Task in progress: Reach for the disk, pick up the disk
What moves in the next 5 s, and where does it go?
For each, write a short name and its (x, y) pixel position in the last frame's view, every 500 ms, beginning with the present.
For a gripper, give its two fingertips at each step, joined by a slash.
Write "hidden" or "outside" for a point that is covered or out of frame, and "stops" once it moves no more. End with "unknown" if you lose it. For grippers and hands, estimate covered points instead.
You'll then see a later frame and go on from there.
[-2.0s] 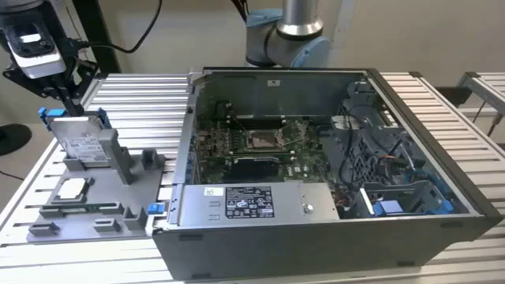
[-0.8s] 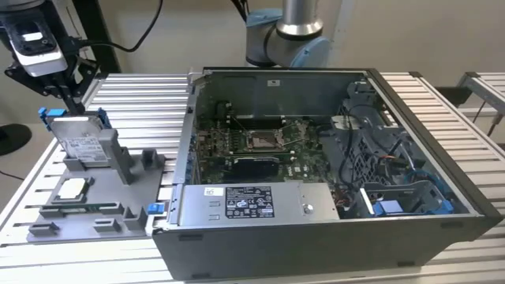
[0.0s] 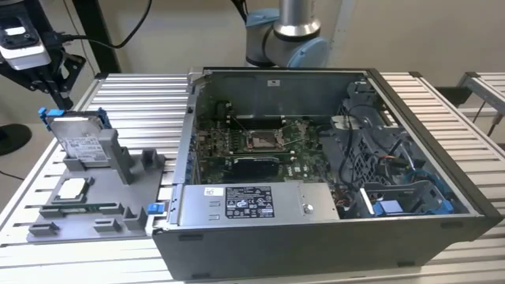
black two-finger gripper: (64, 109)/(69, 106) (54, 106)/(60, 104) (51, 105)/(57, 103) stops

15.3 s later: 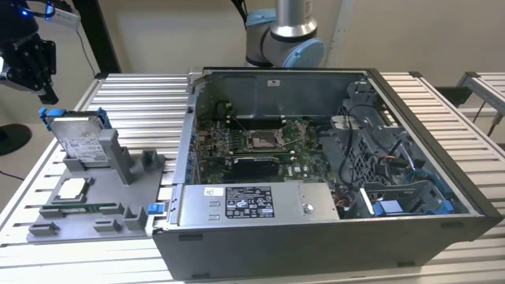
black two-finger gripper: (51, 104)/(54, 101) (51, 104)/(54, 101) (49, 106)/(56, 99) (44, 110)/(58, 96) (42, 111)/(59, 94) (43, 113)/(60, 95) (45, 116)/(62, 98) (47, 119)/(64, 102) (50, 123)/(65, 106) (52, 127)/(68, 110) (54, 130)/(70, 114)

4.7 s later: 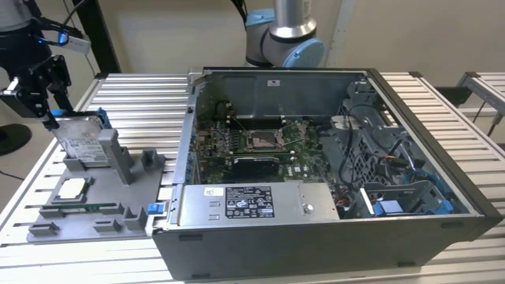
black two-finger gripper: (53, 129)/(69, 112) (55, 132)/(70, 115) (57, 135)/(72, 118) (59, 137)/(74, 121) (60, 140)/(75, 123) (62, 142)/(77, 126) (63, 143)/(77, 127) (64, 144)/(78, 128) stops

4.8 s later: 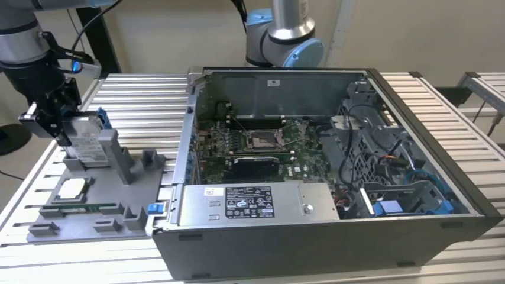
hard disk in blue caddy: (81, 137) (81, 137) (81, 137) (81, 137) (81, 136) (80, 135) (79, 132) (78, 129) (76, 127) (74, 123) (72, 119)
black two-finger gripper: (65, 146)/(80, 129) (68, 144)/(77, 133) (69, 143)/(76, 134) (69, 143)/(76, 134) (69, 142)/(75, 133) (68, 140)/(74, 132) (66, 137)/(72, 128) (63, 134)/(70, 125) (61, 130)/(68, 121) (58, 126)/(66, 117) (56, 122)/(63, 113)

